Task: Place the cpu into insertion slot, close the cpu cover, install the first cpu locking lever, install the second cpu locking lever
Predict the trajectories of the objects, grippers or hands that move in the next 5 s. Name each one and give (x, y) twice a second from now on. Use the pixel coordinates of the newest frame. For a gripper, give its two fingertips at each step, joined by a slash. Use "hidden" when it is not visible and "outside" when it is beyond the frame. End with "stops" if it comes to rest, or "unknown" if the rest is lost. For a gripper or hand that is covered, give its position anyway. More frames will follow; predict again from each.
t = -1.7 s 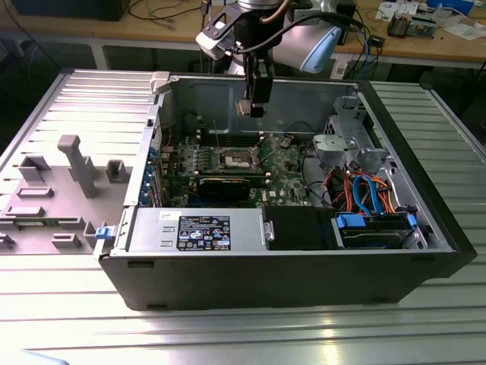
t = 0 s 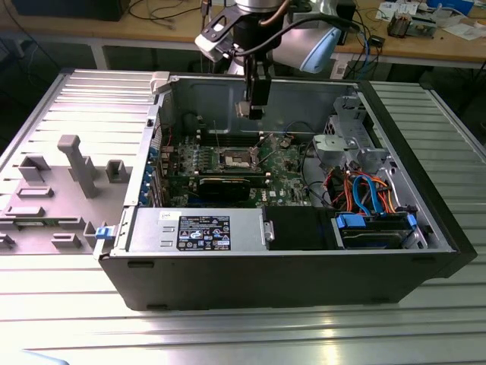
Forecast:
silver square CPU: (246, 109) (246, 110) (246, 111) (245, 112) (245, 113) (245, 114) (245, 115) (245, 116) (244, 119) stops
gripper: (255, 118)/(252, 104) (254, 118)/(251, 105) (254, 119)/(251, 105) (252, 120)/(250, 106) (252, 121)/(250, 107) (252, 121)/(249, 107) (252, 122)/(249, 108) (251, 125)/(249, 111) (250, 128)/(248, 114) (249, 130)/(248, 116) (248, 132)/(247, 118)

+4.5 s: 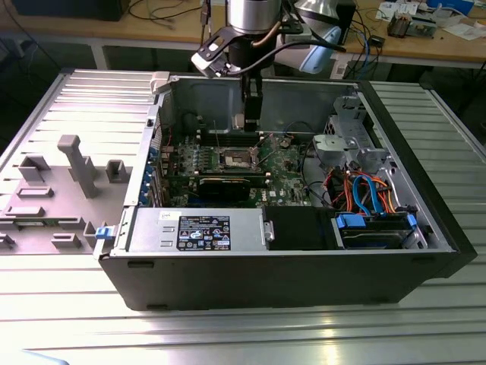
silver square CPU: (244, 121) (244, 122) (243, 124) (243, 125) (243, 125) (243, 125) (243, 127) (243, 130) (242, 135) stops
gripper: (249, 130)/(248, 116) (248, 132)/(247, 118) (248, 134)/(247, 120) (248, 134)/(246, 120) (248, 134)/(246, 120) (248, 134)/(247, 120) (248, 135)/(246, 121) (247, 139)/(246, 125) (247, 143)/(246, 129) (247, 146)/(245, 132) (246, 147)/(245, 133)

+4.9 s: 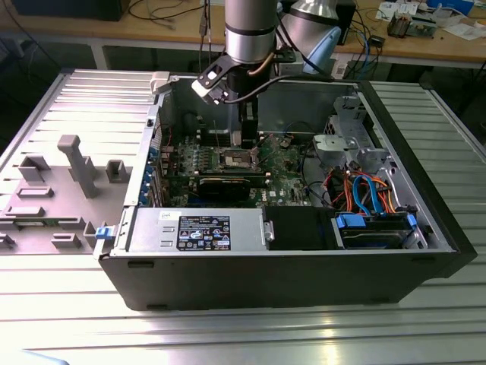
silver square CPU: (242, 138) (242, 138) (242, 139) (242, 140) (242, 143) (241, 145) stops
gripper: (246, 147)/(245, 133) (246, 147)/(245, 133) (246, 147)/(245, 133) (246, 149)/(245, 135) (246, 152)/(245, 138) (245, 155)/(244, 141) (245, 156)/(244, 142) (245, 156)/(244, 142) (245, 156)/(244, 142) (244, 157)/(243, 143) (240, 159)/(239, 145)

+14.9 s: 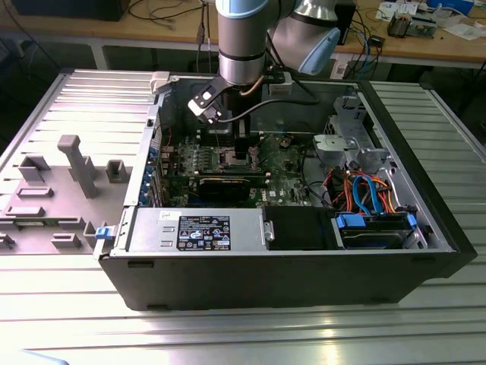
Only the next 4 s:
gripper: (240, 159)/(240, 146) (240, 156)/(240, 150) (240, 153)/(240, 153) (240, 153)/(240, 153) (240, 153)/(240, 153) (240, 153)/(240, 153) (238, 151)/(238, 151) stops

